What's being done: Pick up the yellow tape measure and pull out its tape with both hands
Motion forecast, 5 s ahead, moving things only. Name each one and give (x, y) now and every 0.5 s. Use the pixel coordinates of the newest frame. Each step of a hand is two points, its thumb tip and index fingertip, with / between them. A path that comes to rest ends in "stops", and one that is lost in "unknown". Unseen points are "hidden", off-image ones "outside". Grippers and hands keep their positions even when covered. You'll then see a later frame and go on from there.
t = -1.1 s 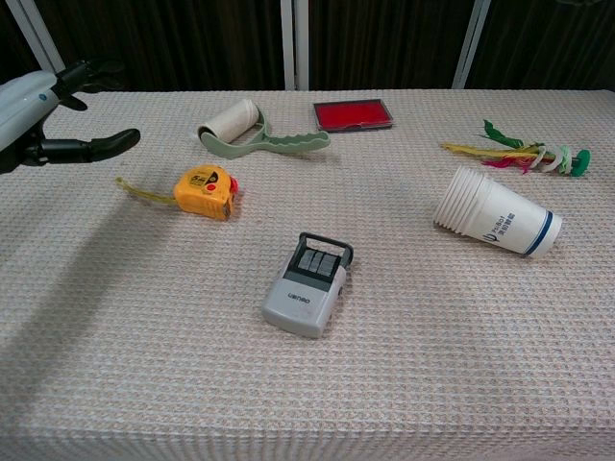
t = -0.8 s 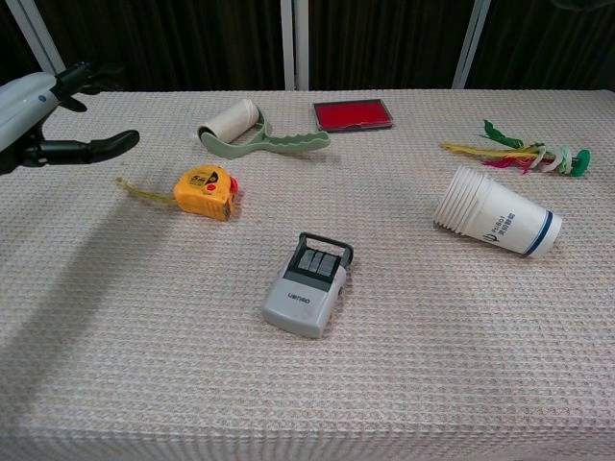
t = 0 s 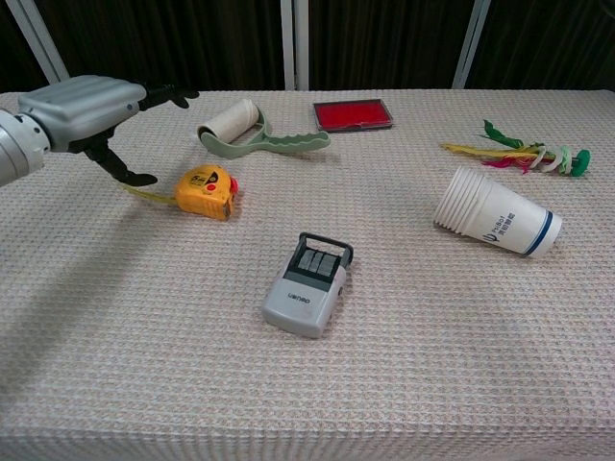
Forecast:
yellow tape measure: (205, 192) (205, 192) (205, 192) (204, 191) (208, 174) (220, 134) (237, 37) (280, 33) (287, 52) (294, 57) (290, 56)
left robot hand: (156, 180)/(198, 94) (177, 207)/(230, 130) (190, 206)/(237, 147) (192, 206)/(231, 163) (198, 191)/(229, 152) (214, 154)/(232, 108) (240, 56)/(227, 9) (285, 51)/(268, 7) (293, 75)/(279, 19) (302, 80)/(288, 23) (298, 79)/(283, 24)
right robot hand: outside outside outside outside outside (575, 21)/(591, 0) (455, 32)/(466, 0) (347, 9)/(358, 0) (325, 26)/(329, 0) (330, 25)/(327, 1) (321, 38)/(319, 8)

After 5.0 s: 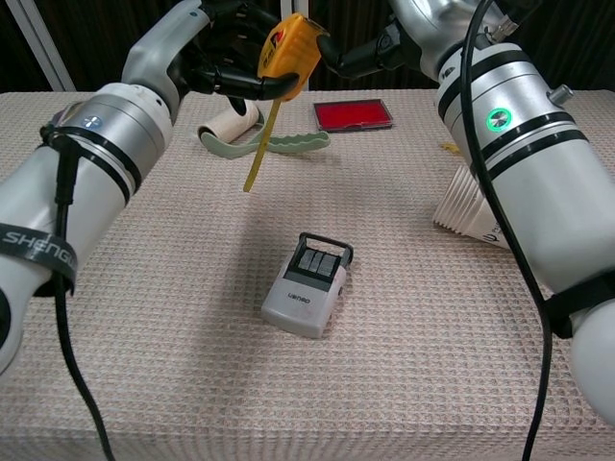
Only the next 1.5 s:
yellow tape measure: (290, 56) (296, 66) (297, 72) (272, 88)
left robot hand: (298, 79)/(283, 24) (305, 87)/(291, 35) (303, 95)/(290, 41) (274, 111)/(266, 56)
right robot hand: (321, 38)/(319, 8) (323, 37)/(326, 14) (324, 19)/(330, 8) outside

